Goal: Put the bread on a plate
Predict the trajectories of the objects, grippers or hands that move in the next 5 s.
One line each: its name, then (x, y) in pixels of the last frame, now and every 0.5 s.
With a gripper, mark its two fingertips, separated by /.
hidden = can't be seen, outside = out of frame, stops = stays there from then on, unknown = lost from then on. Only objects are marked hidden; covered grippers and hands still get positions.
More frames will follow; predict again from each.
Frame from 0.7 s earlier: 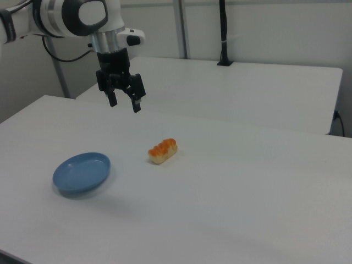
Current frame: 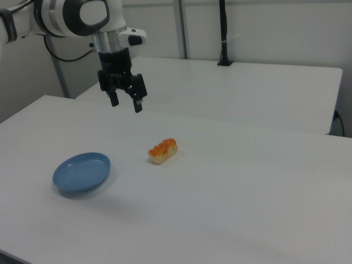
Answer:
orange-topped bread roll: (163, 151) (163, 151) (163, 151) (163, 151) (163, 151) (163, 151) (163, 151) (163, 151) (163, 149) (146, 134) (130, 119)
gripper: (138, 111)/(117, 106) (139, 111)/(118, 106) (141, 111)/(120, 106) (159, 120)/(139, 114) (162, 132)/(146, 125) (166, 145)/(150, 138) (170, 155)/(154, 148) (167, 157)/(157, 153) (164, 155)/(160, 153) (162, 131)/(158, 129) (149, 119)/(144, 117)

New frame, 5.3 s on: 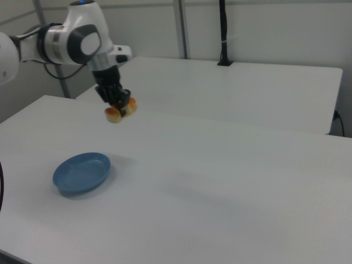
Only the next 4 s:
orange-topped bread roll: (121, 110) (103, 120) (85, 131) (73, 142) (73, 152) (77, 160) (82, 169) (84, 173) (84, 173)
gripper: (124, 116)/(119, 114) (96, 123)/(90, 122) (82, 131)/(77, 130) (71, 145)/(66, 144) (78, 159)/(72, 158) (86, 164)/(69, 161) (90, 158)/(72, 155) (100, 128)/(81, 124) (116, 121)/(95, 117)

